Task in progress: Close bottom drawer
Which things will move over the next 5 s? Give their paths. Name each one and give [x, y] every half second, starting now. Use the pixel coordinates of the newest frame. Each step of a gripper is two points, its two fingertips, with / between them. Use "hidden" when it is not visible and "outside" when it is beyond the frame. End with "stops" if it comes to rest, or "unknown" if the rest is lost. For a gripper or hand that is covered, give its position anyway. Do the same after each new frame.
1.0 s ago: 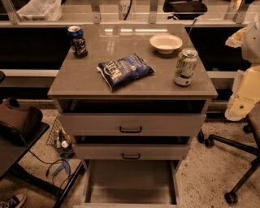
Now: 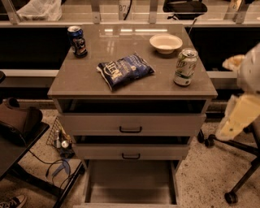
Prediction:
robot gripper: [223, 64]/[220, 137] [211, 99]/[205, 164] [199, 134]/[190, 190] [187, 159]/[178, 206] [184, 164]/[177, 206] [184, 171]/[178, 206] [180, 183]/[176, 206] [174, 193]/[174, 206] outside outside outside

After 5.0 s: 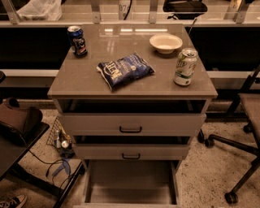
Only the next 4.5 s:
gray drawer with black handle: [131, 186] [131, 185] [131, 182] [131, 180] [131, 176] [131, 172] [131, 168] [131, 164] [131, 159] [131, 159]
robot gripper: outside outside [160, 206]/[161, 206] [156, 204]/[157, 206] [154, 201]/[154, 205] [149, 195]/[150, 199] [147, 190]/[147, 193] [143, 182]/[144, 186] [140, 173]/[141, 177] [139, 173]/[140, 176]

